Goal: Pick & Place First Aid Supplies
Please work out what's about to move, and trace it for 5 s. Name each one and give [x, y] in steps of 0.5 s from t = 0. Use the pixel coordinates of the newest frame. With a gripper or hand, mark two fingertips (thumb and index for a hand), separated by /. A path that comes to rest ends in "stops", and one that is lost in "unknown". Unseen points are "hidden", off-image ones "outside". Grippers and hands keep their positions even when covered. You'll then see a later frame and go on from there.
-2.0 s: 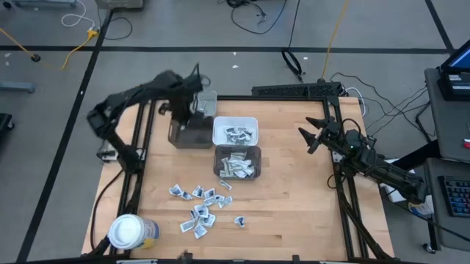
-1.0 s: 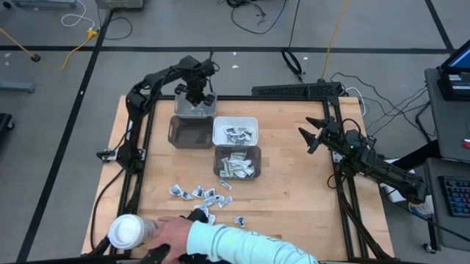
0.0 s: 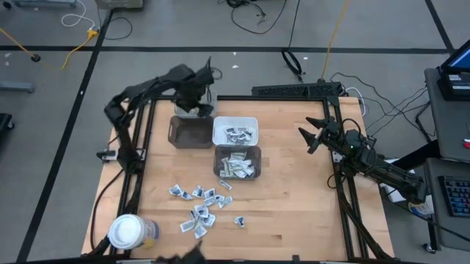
blue and white wipe packet: [225, 201] [225, 201] [225, 201] hidden [225, 201] [225, 201] [225, 201] [212, 209] [190, 222] [174, 232] [187, 205]
robot's left gripper: [189, 114]/[201, 119] [177, 159]/[188, 166] [176, 184]/[187, 193] [206, 188]/[214, 199] [226, 191]/[232, 203] [227, 196]/[231, 209] [229, 199]/[230, 204] [227, 214]/[227, 215] [206, 225]/[206, 225] [174, 235]/[174, 235] [201, 202]/[201, 202]

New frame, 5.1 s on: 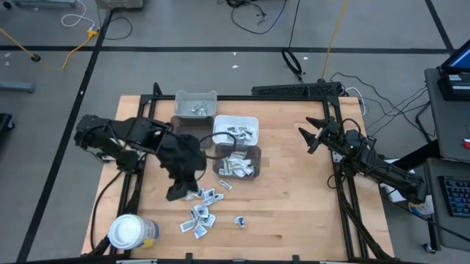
blue and white wipe packet: [191, 195] hidden [190, 119] [191, 115] [192, 112] [192, 109] [191, 110] hidden [191, 110] stops
robot's left gripper: [200, 191]/[200, 191] [192, 157]/[192, 157] [193, 114]/[193, 114] [199, 92]/[199, 92] [197, 104]/[198, 104] [195, 105]/[204, 109] [193, 102]/[204, 109] [190, 143]/[192, 157] [188, 178]/[184, 193] [202, 181]/[198, 197] [221, 182]/[217, 198]

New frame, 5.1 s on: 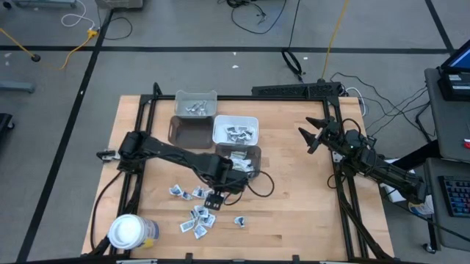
robot's left gripper: [224, 184]/[219, 199] [231, 186]/[228, 195] [227, 184]/[224, 192] [231, 186]/[228, 193] [229, 192]/[229, 192] [226, 192]/[226, 192] [211, 204]/[211, 204] [210, 168]/[210, 168] [203, 115]/[203, 115] [200, 104]/[200, 104] [203, 102]/[204, 104]

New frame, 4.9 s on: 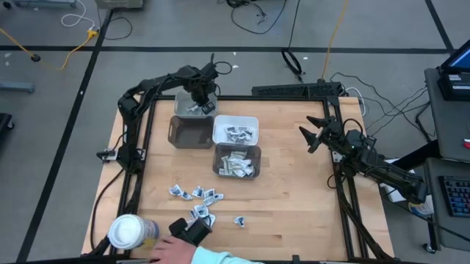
human hand: [159, 263]/[148, 257] [155, 263]/[143, 259] [150, 263]/[137, 261] outside outside outside outside outside outside outside outside
robot's left gripper: [203, 103]/[203, 104] [202, 101]/[208, 108] [195, 103]/[202, 110] [193, 131]/[201, 139] [192, 167]/[198, 177] [190, 192]/[197, 203] [201, 195]/[209, 205] [202, 201]/[210, 210] [207, 200]/[214, 209] [211, 205]/[211, 205] [211, 201]/[211, 201]

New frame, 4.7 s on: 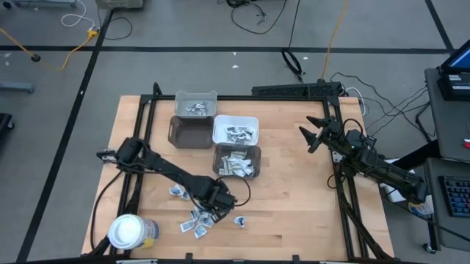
robot's left gripper: [210, 204]/[210, 204] [211, 199]/[211, 199] [210, 198]/[215, 204] [211, 197]/[217, 206] [212, 201]/[213, 202] [200, 201]/[200, 201] [184, 181]/[184, 181] [187, 133]/[187, 133] [195, 98]/[195, 98] [201, 103]/[201, 103] [201, 102]/[206, 107]

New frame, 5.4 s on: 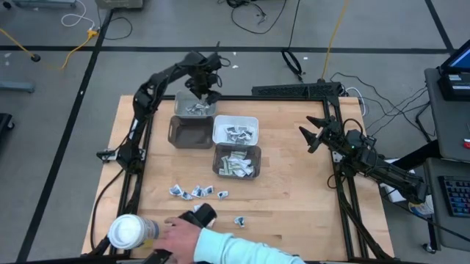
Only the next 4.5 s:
human hand: [168, 261]/[152, 245] [162, 263]/[147, 247] [147, 263]/[133, 259] outside outside outside outside outside outside outside
robot's left gripper: [201, 101]/[210, 106] [200, 101]/[209, 105] [190, 92]/[196, 101] [187, 127]/[192, 138] [180, 165]/[186, 176] [174, 205]/[182, 215] [177, 223]/[186, 235] [183, 221]/[190, 233] [184, 222]/[190, 233] [187, 226]/[187, 226]

